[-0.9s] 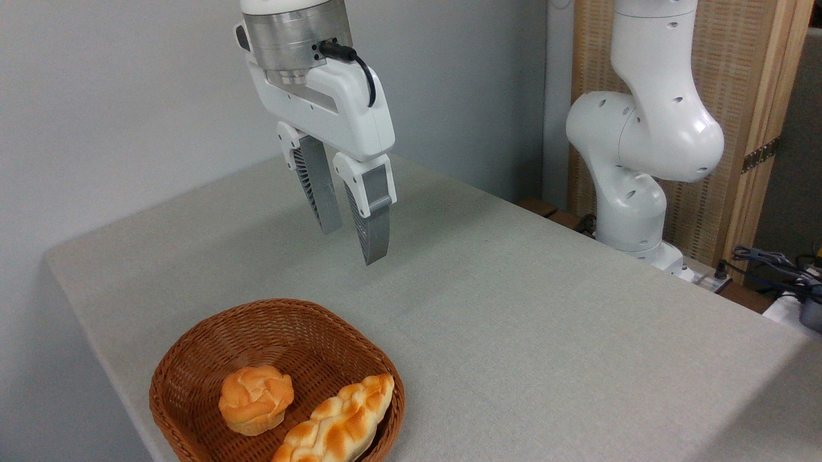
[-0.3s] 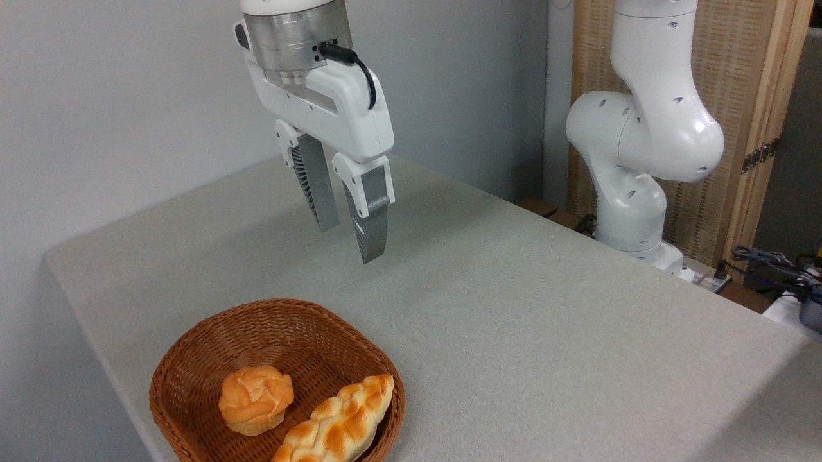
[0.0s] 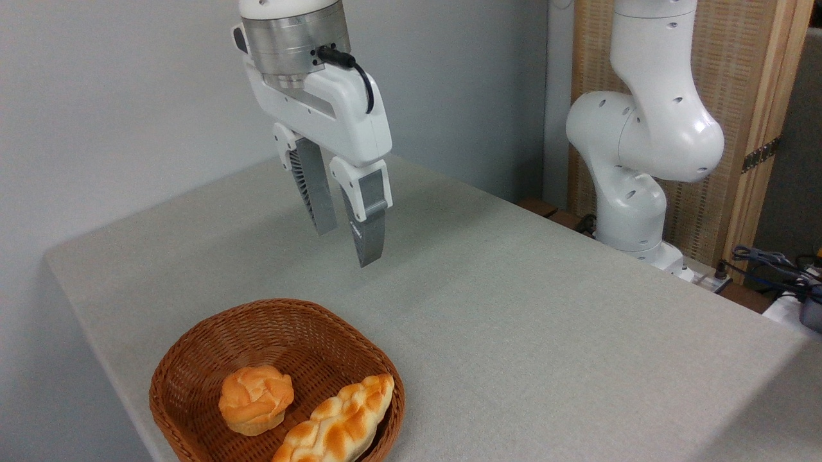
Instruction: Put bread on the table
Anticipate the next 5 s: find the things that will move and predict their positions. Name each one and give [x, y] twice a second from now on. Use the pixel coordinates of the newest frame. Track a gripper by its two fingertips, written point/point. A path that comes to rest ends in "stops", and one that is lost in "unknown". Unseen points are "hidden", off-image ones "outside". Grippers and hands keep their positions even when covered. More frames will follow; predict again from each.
round orange bread bun: [256, 399] [256, 399] [256, 399] [256, 400] [258, 402] [259, 403] [236, 397] [257, 345] [336, 290] [395, 277] [405, 283]
robot gripper: [370, 263]/[326, 232] [275, 305]/[242, 268] [263, 393]/[232, 352] [262, 407]/[243, 365] [260, 409]/[250, 380] [258, 406]/[252, 388] [235, 390]/[230, 373] [254, 335]/[249, 321] [332, 280]/[327, 269] [390, 269]/[383, 260] [404, 280]/[391, 261]

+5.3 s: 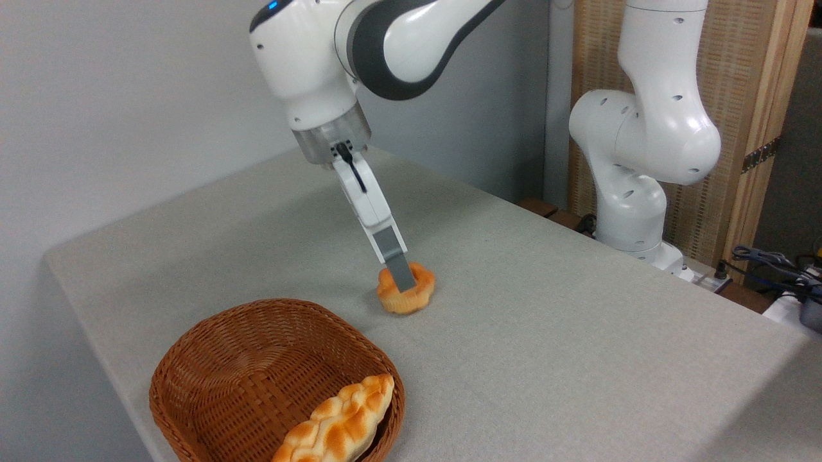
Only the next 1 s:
robot gripper: [407, 289]/[389, 261] [361, 255]/[324, 227] [351, 235]/[307, 207]

